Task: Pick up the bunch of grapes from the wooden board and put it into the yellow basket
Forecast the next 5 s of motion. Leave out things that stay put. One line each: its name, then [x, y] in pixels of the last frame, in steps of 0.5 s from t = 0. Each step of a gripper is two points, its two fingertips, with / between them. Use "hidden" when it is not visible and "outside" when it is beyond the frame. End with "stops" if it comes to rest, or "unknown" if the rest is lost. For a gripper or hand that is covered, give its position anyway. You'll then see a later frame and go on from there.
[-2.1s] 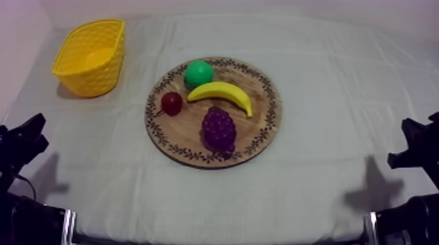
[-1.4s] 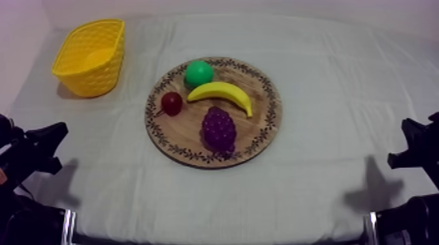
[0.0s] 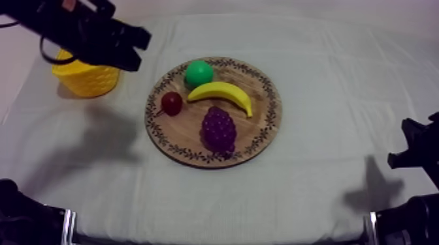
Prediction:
purple bunch of grapes: [219, 130] [219, 130] [219, 130] [219, 130] [219, 130] [219, 130] [219, 128] [218, 123] [217, 119] [206, 104] [178, 76]
robot's left gripper: [132, 69]/[132, 69] [185, 74]/[185, 74] [212, 73]/[212, 73] [202, 74]/[223, 78] [184, 81]/[236, 92] [184, 104]/[233, 118] [188, 117]/[235, 132] [190, 125]/[234, 138] [194, 124]/[227, 134] [196, 99]/[231, 110] [182, 73]/[219, 83]

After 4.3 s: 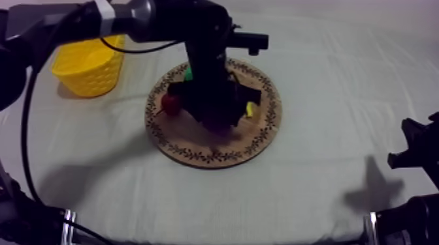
purple bunch of grapes: [217, 116] [189, 88] [161, 59] [134, 35] [111, 26] [89, 17] [84, 18] [84, 33] [88, 60] [89, 67] [89, 67]
robot's left gripper: [195, 112]/[229, 123] [191, 81]/[228, 91] [160, 61]/[196, 69] [114, 39]/[145, 40] [81, 24]/[109, 20] [68, 23]/[95, 18] [73, 29]/[99, 25] [74, 46]/[100, 42] [71, 53]/[105, 48] [66, 46]/[102, 40] [54, 40]/[78, 36]

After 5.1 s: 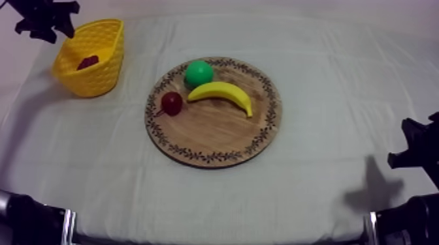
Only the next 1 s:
robot's left gripper: [51, 42]/[70, 39] [50, 58]/[52, 58] [46, 82]/[46, 82]

